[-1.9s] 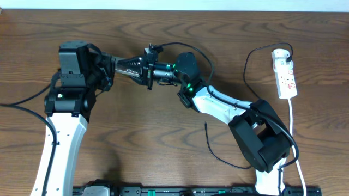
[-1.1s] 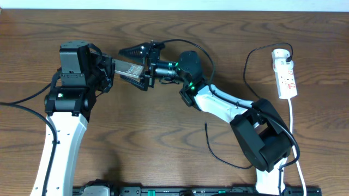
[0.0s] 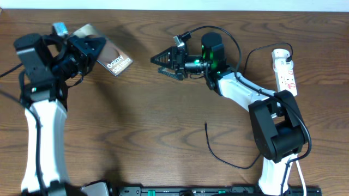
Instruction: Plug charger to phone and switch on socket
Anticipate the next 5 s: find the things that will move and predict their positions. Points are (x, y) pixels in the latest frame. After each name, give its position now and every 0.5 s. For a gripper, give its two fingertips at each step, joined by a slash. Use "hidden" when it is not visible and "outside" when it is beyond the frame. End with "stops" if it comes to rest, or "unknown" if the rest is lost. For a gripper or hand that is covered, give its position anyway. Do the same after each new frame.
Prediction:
Galaxy smartphone: (103, 50) (120, 60) (132, 63) (140, 69) (141, 72) stops
robot's left gripper: (106, 39)/(106, 38) (124, 53)/(124, 52) (139, 56)/(140, 55) (147, 63)/(147, 63) stops
robot's right gripper: (152, 61)/(159, 70) (171, 78)/(186, 86) (199, 78)/(224, 78) (201, 90)/(226, 87) (192, 111)/(215, 106) (196, 119)/(220, 117) (197, 127)/(219, 127) (200, 130)/(216, 130) (196, 135)/(210, 134) (198, 134)/(209, 134) (200, 134)/(207, 134)

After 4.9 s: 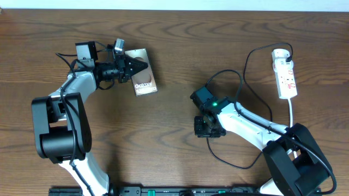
Galaxy smartphone: (141, 72) (141, 72) (141, 72) (141, 72) (141, 72) (141, 72) (141, 72) (141, 72) (138, 71) (132, 69) (132, 68)
black charger cable: (256, 110) (256, 110) (256, 110) (256, 110) (256, 110) (256, 110) (254, 109) (250, 108) (242, 107) (232, 104) (229, 102)
robot's left gripper: (147, 65)/(147, 65) (147, 65)/(147, 65) (147, 65)/(147, 65) (147, 65)/(147, 65) (147, 65)/(147, 65) (147, 65)/(147, 65) (147, 65)/(147, 65) (147, 65)/(147, 65) (145, 63)/(145, 63) (138, 62)/(138, 62) (138, 62)/(138, 61)
robot's right gripper: (200, 134)/(207, 134) (201, 134)/(207, 134) (202, 134)/(207, 134) (204, 134)/(208, 134) (206, 134)/(207, 134) (205, 134)/(207, 134) (206, 133)/(206, 133) (201, 131)/(201, 131) (172, 128)/(172, 128) (166, 117)/(166, 117) (158, 107)/(158, 107)

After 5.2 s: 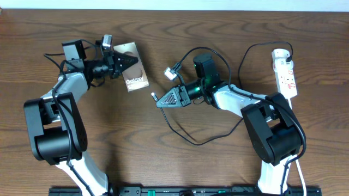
Galaxy smartphone: (131, 66) (130, 59) (135, 59) (136, 57) (135, 53) (135, 52) (128, 50) stops
black charger cable: (227, 100) (227, 100) (226, 99) (226, 98) (225, 97) (226, 96) (226, 97) (226, 97) (224, 96) (223, 94) (222, 93)
robot's left gripper: (137, 59)/(137, 59) (135, 51)/(135, 51) (143, 52)/(143, 52) (142, 49)/(142, 49) (140, 44)/(140, 44) (140, 43)/(140, 43) (134, 42)/(134, 41) stops
robot's right gripper: (157, 104)/(157, 104) (157, 104)/(157, 104) (157, 103)/(157, 103) (155, 97)/(155, 97) (155, 95)/(155, 95) (156, 93)/(156, 93) (157, 94)/(157, 94) (156, 93)/(156, 93) (149, 87)/(149, 87) stops

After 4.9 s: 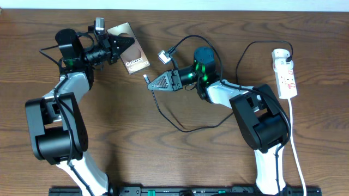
Galaxy smartphone: (128, 48) (132, 48) (133, 49) (134, 49) (135, 49) (136, 49) (136, 49) (136, 48) (138, 47) (134, 49) (132, 50)
robot's left gripper: (134, 40)/(134, 39) (137, 40)/(137, 40) (138, 41)/(138, 40) (139, 41)/(139, 41) (142, 41)/(142, 41) (142, 41)/(142, 41) (142, 41)/(142, 41) (142, 40)/(142, 40) (146, 39)/(146, 39) (137, 43)/(137, 43) (139, 42)/(139, 42)

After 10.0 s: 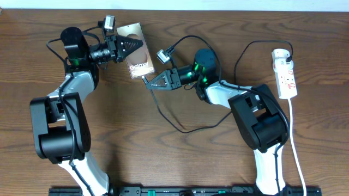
Galaxy smartphone: (136, 51) (135, 51) (133, 51) (132, 48) (130, 46) (128, 44) (128, 42) (127, 41) (127, 41) stops
black charger cable: (221, 93) (222, 93) (222, 92) (222, 91) (222, 90) (221, 88) (221, 88) (221, 87) (220, 87) stops
robot's left gripper: (143, 43)/(143, 43) (143, 44)/(143, 43) (140, 43)/(140, 43) (140, 41)/(140, 41) (137, 37)/(137, 37) (135, 35)/(135, 34) (134, 34)/(134, 34) (133, 33)/(133, 32) stops
robot's right gripper: (148, 85)/(148, 85) (149, 84)/(149, 84) (148, 82)/(148, 82) (148, 81)/(148, 81) (148, 77)/(148, 77) (146, 75)/(146, 75) (146, 73)/(146, 73) (144, 72)/(144, 72) (142, 72)/(142, 72) (141, 72)/(141, 72) (138, 71)/(138, 71)

